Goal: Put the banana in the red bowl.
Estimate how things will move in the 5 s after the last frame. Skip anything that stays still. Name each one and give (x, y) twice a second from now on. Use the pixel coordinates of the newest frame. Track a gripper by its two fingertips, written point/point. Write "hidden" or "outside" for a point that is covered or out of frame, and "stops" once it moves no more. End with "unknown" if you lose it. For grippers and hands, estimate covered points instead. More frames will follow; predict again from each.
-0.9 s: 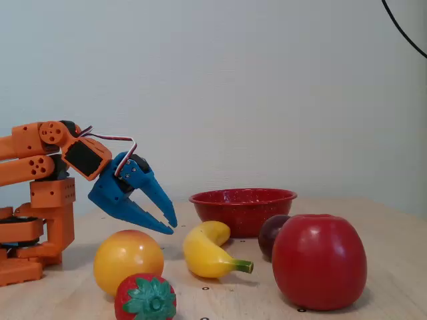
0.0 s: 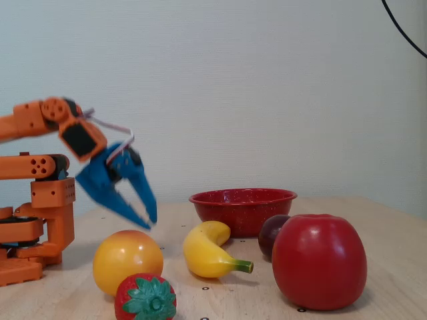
yellow banana: (209, 252) (209, 252) (209, 252) (209, 252) (209, 252) (209, 252) (209, 252) (209, 252) (209, 252) (211, 253) (197, 250)
blue robot gripper: (149, 229)/(155, 223) (151, 205)/(165, 200) (145, 206)/(197, 193) (136, 223)/(221, 199) (145, 239)/(236, 213) (153, 254)/(251, 226) (165, 264)/(262, 233) (167, 264)/(262, 235) (175, 263)/(234, 258) (179, 261)/(225, 252) (166, 252)/(208, 245)

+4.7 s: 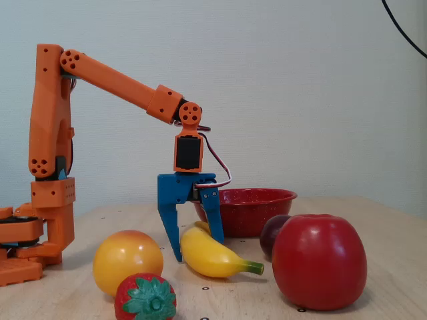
yellow banana: (211, 254) (187, 247) (178, 227) (200, 188) (229, 165) (245, 167) (247, 179) (242, 185) (235, 189) (233, 191) (232, 191)
blue robot gripper: (180, 261)/(222, 250) (156, 246)/(199, 241) (145, 226)/(188, 223) (166, 197)/(204, 188) (198, 181)/(228, 164) (219, 185)/(242, 165) (223, 197)/(247, 175) (223, 186)/(240, 170) (222, 169)/(230, 161) (209, 182)/(214, 177) (192, 210)/(197, 204)

